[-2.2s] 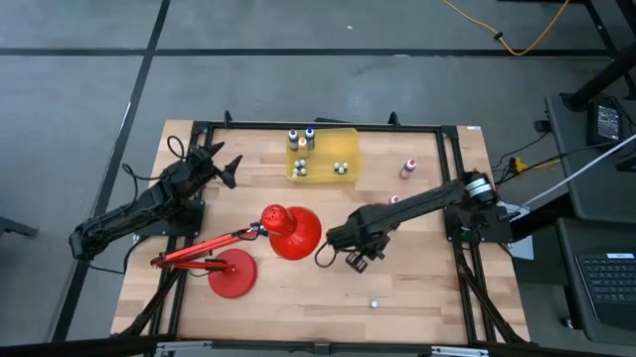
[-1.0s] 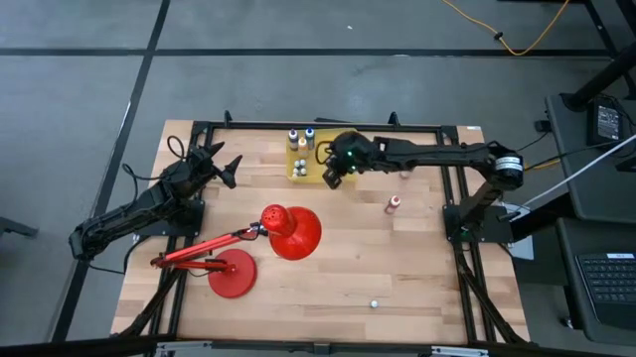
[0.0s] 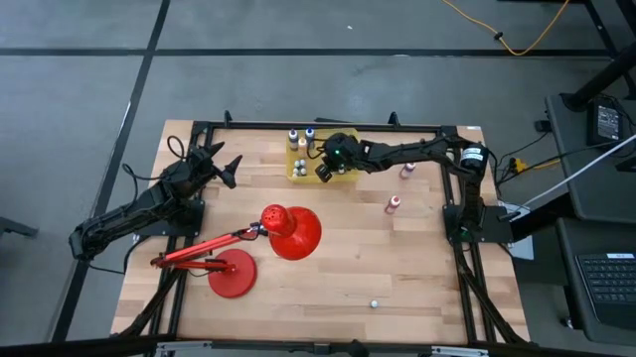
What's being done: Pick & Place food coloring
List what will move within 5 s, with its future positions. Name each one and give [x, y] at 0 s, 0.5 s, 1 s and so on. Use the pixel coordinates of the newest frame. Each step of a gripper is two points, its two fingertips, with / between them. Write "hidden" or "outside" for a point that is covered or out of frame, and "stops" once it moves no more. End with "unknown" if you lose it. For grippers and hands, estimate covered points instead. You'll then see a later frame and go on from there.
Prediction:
robot's right gripper: [323, 158]/[325, 156] [325, 160]/[327, 157] [325, 162]/[328, 159] [326, 161]/[329, 159] [325, 163]/[329, 159] [323, 161]/[328, 156] [330, 154]/[334, 148] [359, 232]/[358, 214] [387, 295]/[377, 278] [383, 312]/[373, 296] [379, 313]/[370, 297]

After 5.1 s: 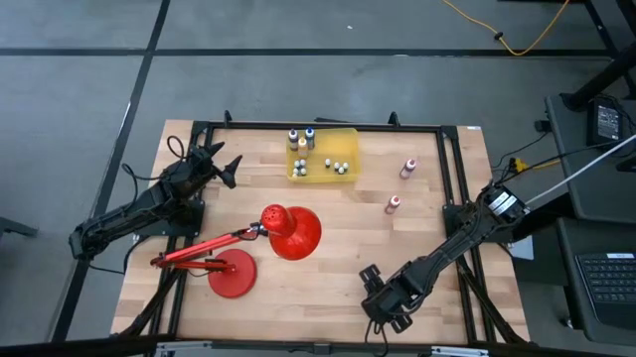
robot's right gripper: [378, 313]/[369, 299] [376, 310]/[373, 304] [373, 279]/[371, 275] [355, 208]/[355, 205] [334, 163]/[335, 159] [325, 169]/[325, 166] [323, 172]/[323, 168] [323, 172]/[323, 168] [322, 174]/[323, 169] [323, 172]/[323, 166] [330, 154]/[331, 147]

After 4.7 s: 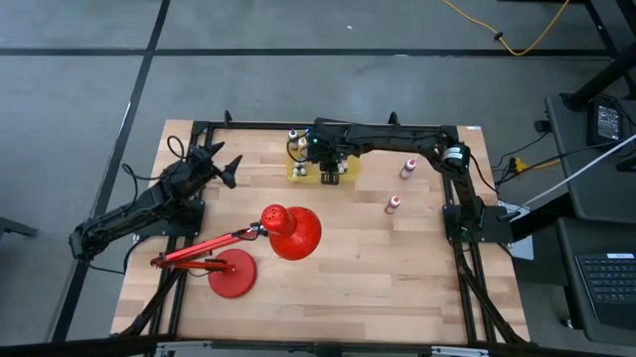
robot's right gripper: [321, 167]/[321, 160] [342, 153]/[347, 144] [384, 153]/[397, 145] [399, 163]/[413, 158] [403, 168]/[414, 163] [407, 168]/[414, 165] [392, 156]/[398, 152] [365, 132]/[370, 127] [347, 134]/[352, 128] [341, 139]/[346, 134] [342, 140]/[351, 130]

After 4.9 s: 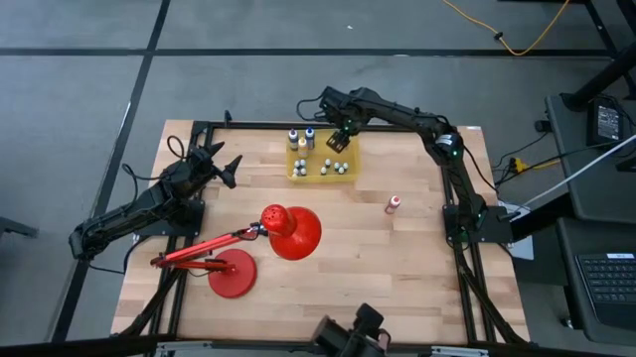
robot's right gripper: [342, 142]/[350, 133] [342, 140]/[355, 129] [363, 175]/[378, 165] [380, 197]/[395, 187] [388, 207]/[402, 198] [388, 205]/[396, 199] [388, 202]/[394, 197] [372, 172]/[377, 167] [341, 144]/[344, 138] [334, 139]/[337, 132] [332, 139]/[335, 131]

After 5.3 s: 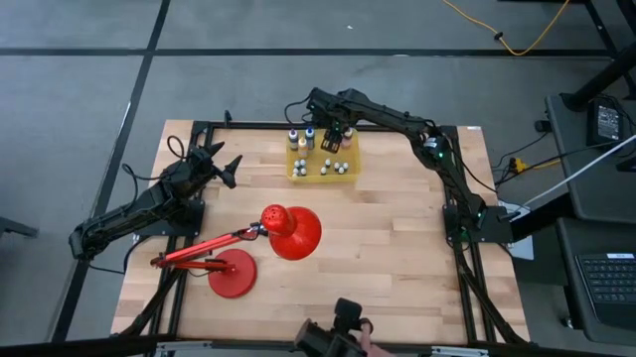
robot's right gripper: [334, 137]/[338, 128] [331, 132]/[338, 117] [336, 137]/[348, 114] [362, 127]/[380, 112] [390, 142]/[409, 131] [402, 151]/[419, 147] [412, 140]/[428, 135] [432, 133]/[445, 126] [438, 132]/[449, 126] stops

